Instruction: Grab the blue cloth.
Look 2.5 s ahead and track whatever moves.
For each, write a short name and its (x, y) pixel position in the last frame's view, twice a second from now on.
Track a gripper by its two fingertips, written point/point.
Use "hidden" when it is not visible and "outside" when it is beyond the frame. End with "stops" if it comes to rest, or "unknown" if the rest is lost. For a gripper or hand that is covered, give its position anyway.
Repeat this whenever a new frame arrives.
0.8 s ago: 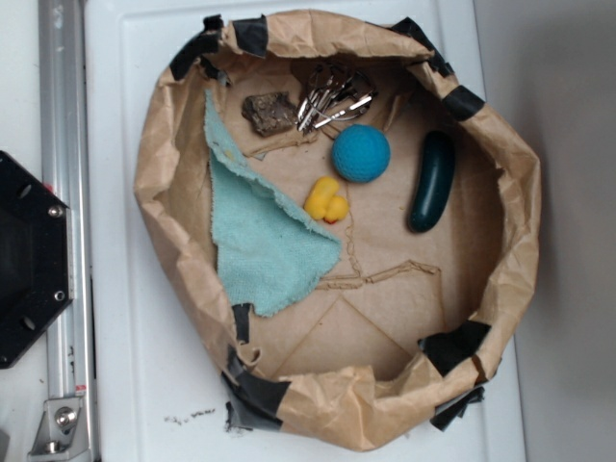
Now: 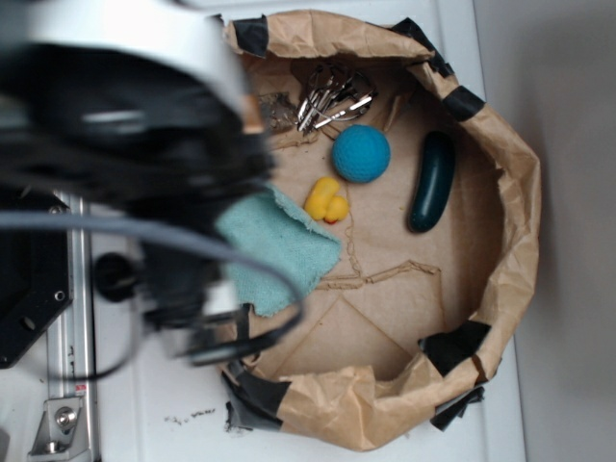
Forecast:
light blue cloth: (262, 229) (262, 229) (262, 229) (262, 229) (262, 198) (257, 179)
robot's right gripper: (169, 135)/(197, 268) (275, 172)/(304, 264) (272, 230)/(293, 310) (284, 242)/(298, 297) (297, 197)/(304, 225) (310, 189)/(316, 213)

